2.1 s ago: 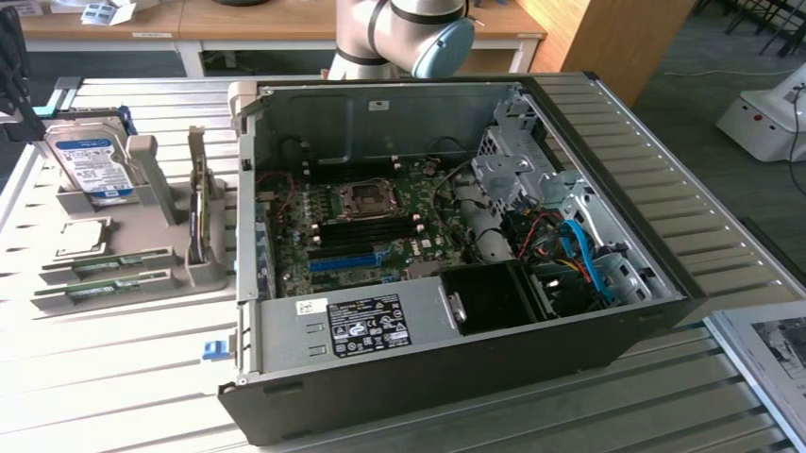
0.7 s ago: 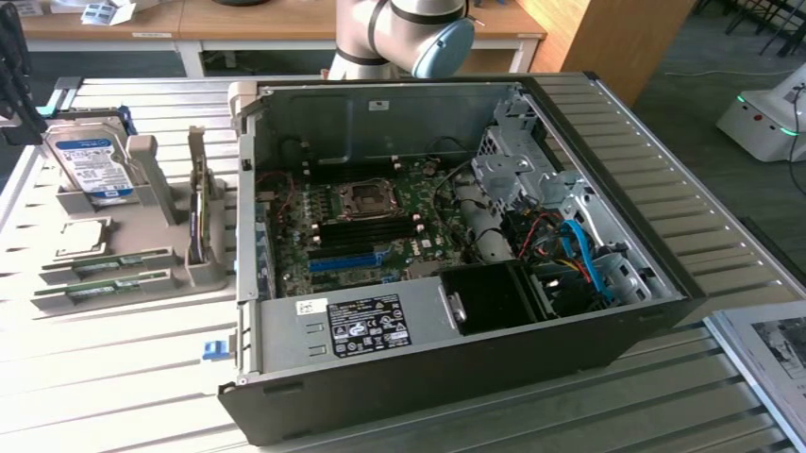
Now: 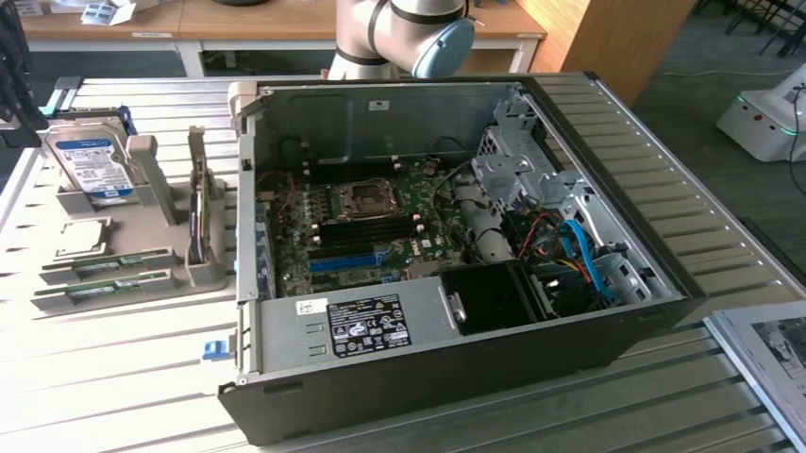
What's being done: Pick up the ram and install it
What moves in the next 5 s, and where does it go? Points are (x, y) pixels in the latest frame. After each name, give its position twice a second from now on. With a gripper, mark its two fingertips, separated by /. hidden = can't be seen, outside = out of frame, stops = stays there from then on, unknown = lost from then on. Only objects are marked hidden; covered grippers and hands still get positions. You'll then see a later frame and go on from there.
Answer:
black two-finger gripper: (25, 147)/(42, 128) (26, 148)/(42, 129) (28, 151)/(44, 132) (32, 156)/(47, 137) (36, 161)/(51, 143) (39, 166)/(54, 148) (43, 170)/(57, 153) (45, 175)/(59, 157) (49, 180)/(62, 162) (52, 185)/(66, 167) (56, 191)/(70, 173)

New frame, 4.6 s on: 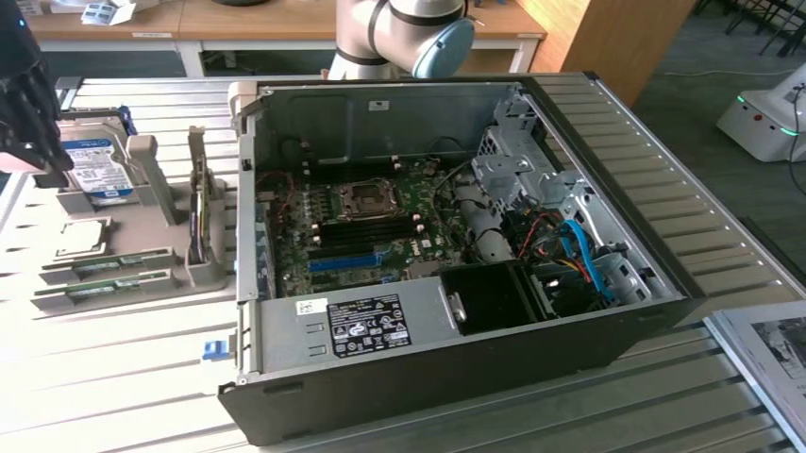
black two-finger gripper: (53, 186)/(67, 169) (57, 192)/(70, 174) (60, 197)/(73, 179) (63, 201)/(76, 182) (66, 206)/(79, 187) (70, 211)/(82, 193) (72, 215)/(84, 197) (75, 218)/(86, 201) (78, 222)/(89, 204) (80, 226)/(91, 208) (83, 230)/(93, 211)

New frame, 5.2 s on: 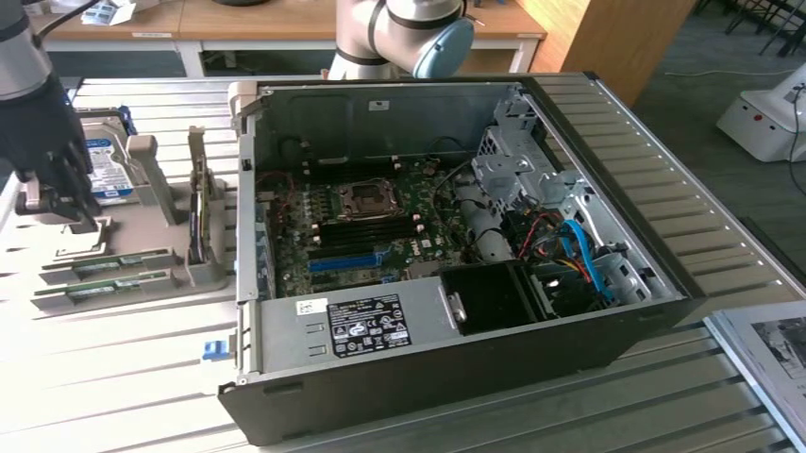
black two-finger gripper: (84, 232)/(94, 213) (87, 235)/(97, 216) (89, 239)/(99, 219) (92, 243)/(101, 223) (93, 244)/(101, 225) (93, 246)/(102, 227) (93, 246)/(102, 228) (92, 249)/(102, 230) (91, 253)/(101, 234) (90, 256)/(99, 237) (89, 259)/(99, 239)

